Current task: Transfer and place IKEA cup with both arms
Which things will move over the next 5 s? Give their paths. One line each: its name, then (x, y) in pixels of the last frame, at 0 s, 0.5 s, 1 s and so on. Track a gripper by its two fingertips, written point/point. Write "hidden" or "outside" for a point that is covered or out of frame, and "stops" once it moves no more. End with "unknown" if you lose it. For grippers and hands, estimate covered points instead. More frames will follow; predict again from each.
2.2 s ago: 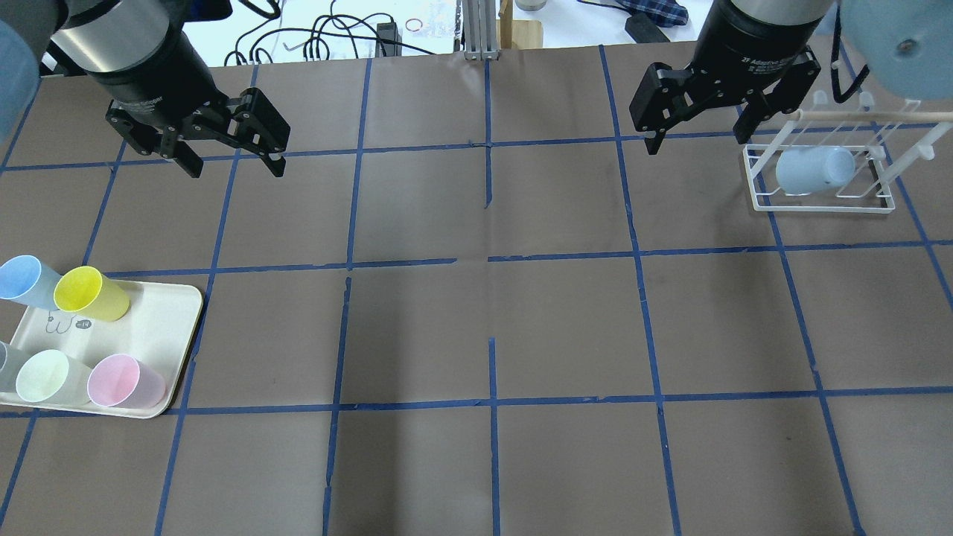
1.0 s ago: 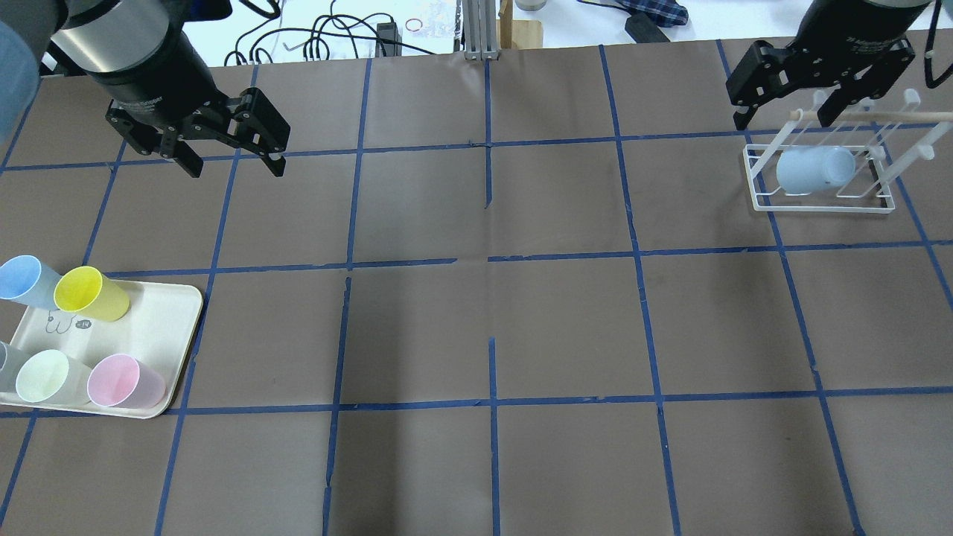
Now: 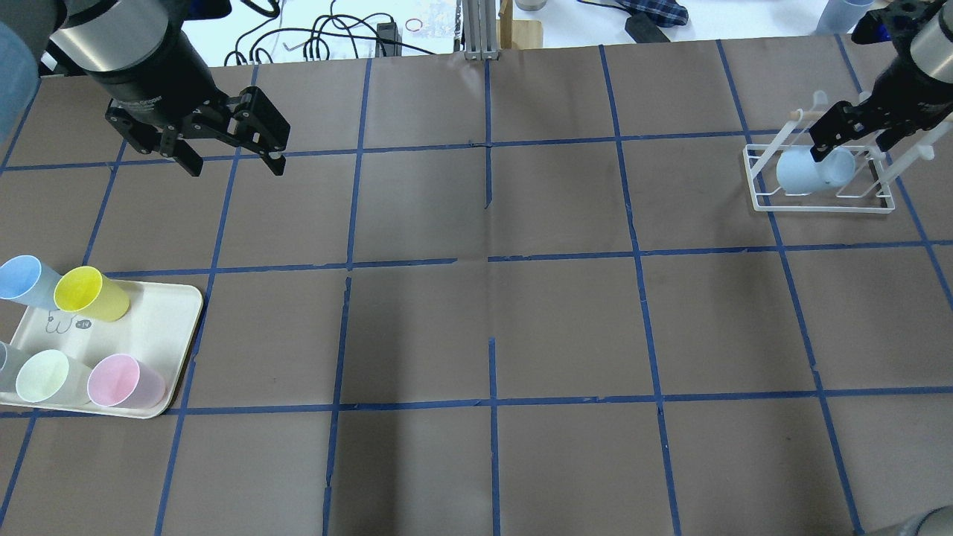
light blue cup: (815, 170) (815, 170) (815, 170) (815, 170) (817, 168) (830, 156) (837, 154) (842, 155) (784, 176) (726, 186) (689, 165)
robot's left gripper: (203, 170)/(278, 169) (202, 170)/(278, 168) (203, 170)/(279, 168) (202, 170)/(278, 169) (202, 169)/(278, 168) (203, 170)/(279, 168) (204, 169)/(280, 167) (204, 177)/(280, 173) (207, 196)/(279, 187) (172, 227)/(228, 199) (263, 213)/(289, 163)
robot's right gripper: (814, 156)/(875, 147) (813, 169)/(869, 157) (799, 171)/(853, 159) (794, 173)/(845, 163) (799, 172)/(837, 165) (811, 160)/(850, 152) (838, 142)/(881, 134) (831, 149)/(872, 147) (771, 172)/(802, 186) (716, 167)/(734, 203) (690, 134)/(696, 189)

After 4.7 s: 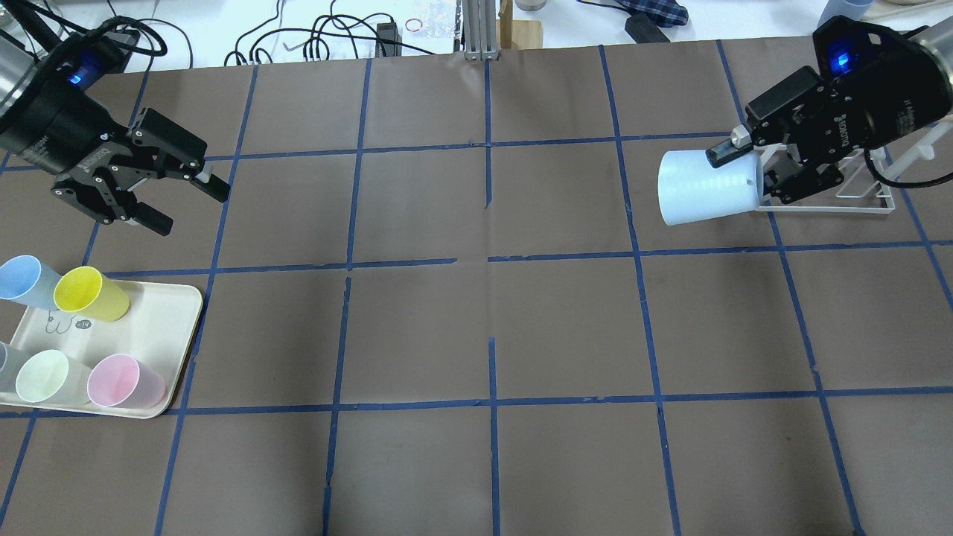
light blue cup: (710, 185) (679, 156) (631, 168) (589, 174) (565, 171) (552, 166) (541, 162) (541, 162) (537, 164) (532, 166) (495, 197)
robot's left gripper: (187, 227)/(234, 191) (309, 204)/(326, 148) (417, 182)/(421, 118) (481, 172)/(480, 104) (492, 203)/(490, 146) (523, 204)/(518, 144) (528, 221)/(523, 164) (532, 200)/(530, 174) (532, 186)/(532, 183) (531, 184)/(531, 182) (461, 226)/(462, 224)
robot's right gripper: (704, 156)/(717, 199) (686, 125)/(690, 185) (639, 130)/(645, 194) (590, 147)/(599, 207) (573, 142)/(578, 197) (556, 136)/(561, 192) (546, 135)/(552, 191) (546, 135)/(551, 191) (550, 126)/(557, 197) (565, 108)/(570, 190) (625, 79)/(621, 163)

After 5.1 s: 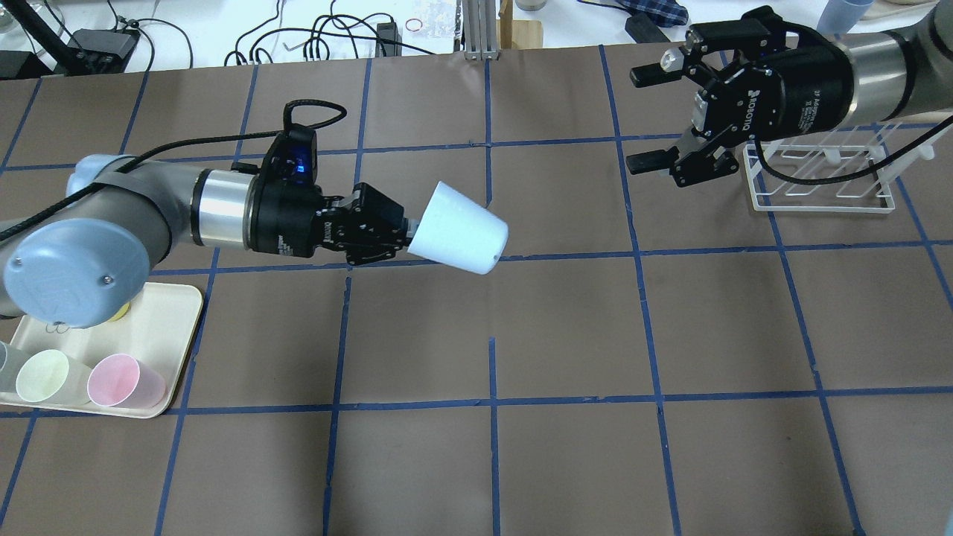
light blue cup: (457, 229) (355, 256) (257, 274) (169, 273) (151, 281) (159, 286) (163, 291) stops
robot's left gripper: (442, 237)/(443, 236) (286, 271)/(288, 270) (165, 265)/(167, 266) (125, 258)/(126, 259) (138, 270)/(139, 271) (145, 274)/(146, 275) (149, 278)/(151, 279) (128, 264)/(153, 274) (128, 221)/(175, 231) (185, 196)/(249, 201) (193, 176)/(271, 166)
robot's right gripper: (630, 79)/(625, 163) (632, 97)/(631, 176) (617, 161)/(650, 220) (609, 211)/(674, 235) (667, 212)/(747, 211) (674, 158)/(756, 157) (635, 138)/(718, 132) (633, 144)/(717, 141) (640, 145)/(724, 147) stops

